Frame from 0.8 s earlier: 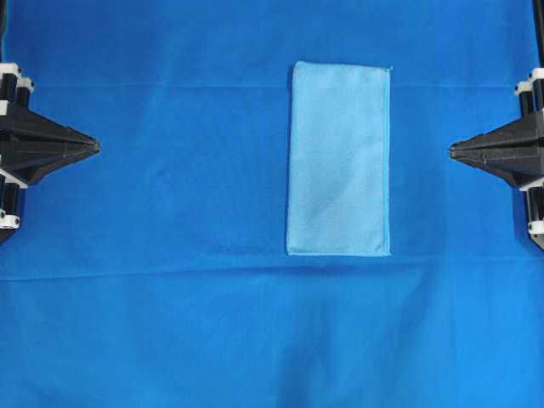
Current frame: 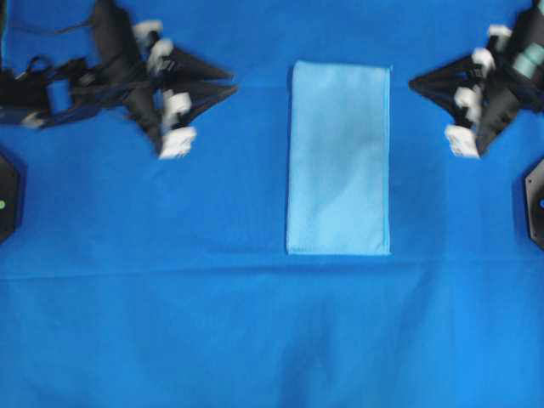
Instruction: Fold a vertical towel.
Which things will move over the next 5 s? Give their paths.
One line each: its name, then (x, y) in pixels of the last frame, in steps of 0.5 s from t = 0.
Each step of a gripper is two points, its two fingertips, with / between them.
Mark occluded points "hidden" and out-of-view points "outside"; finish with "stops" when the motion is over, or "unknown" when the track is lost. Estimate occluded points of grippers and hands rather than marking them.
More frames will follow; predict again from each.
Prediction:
light blue towel: (339, 159) (339, 159) (339, 159) (339, 157) (339, 139) (341, 125) (343, 136) (343, 154) (343, 166) stops
robot's left gripper: (230, 76)/(236, 94) (276, 43)/(295, 83) (293, 50)/(311, 86) (303, 71)/(306, 77) (299, 54)/(302, 61) (301, 44)/(304, 50) (303, 42)/(305, 50) (297, 116)/(298, 124) (293, 174)/(293, 182) (300, 194)/(300, 202) (301, 185)/(300, 224)
robot's right gripper: (406, 97)/(415, 76) (379, 89)/(402, 51) (372, 88)/(395, 53) (378, 82)/(387, 68) (376, 60)/(386, 47) (377, 48)/(387, 34) (391, 40)/(402, 25) (402, 110)/(410, 94) (394, 169)/(399, 153) (389, 197)/(392, 180) (382, 217)/(390, 173)

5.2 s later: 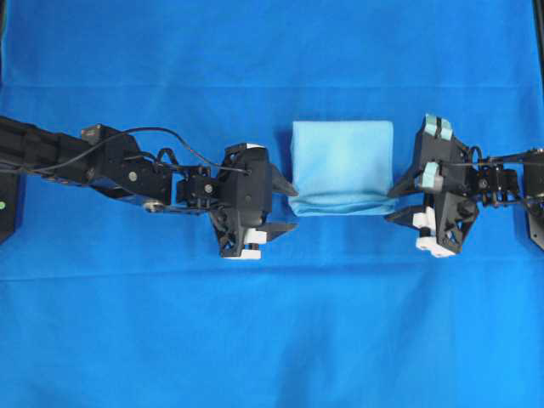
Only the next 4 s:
robot's left gripper: (297, 192)/(295, 231) (281, 206)/(276, 247) (236, 182)/(229, 231) (131, 156)/(122, 210) (66, 159)/(56, 207) (61, 150)/(53, 198) stops
robot's right gripper: (385, 229)/(390, 188) (395, 239)/(397, 196) (433, 212)/(430, 160) (489, 175)/(490, 117) (497, 177)/(498, 123) (495, 171)/(497, 119) stops

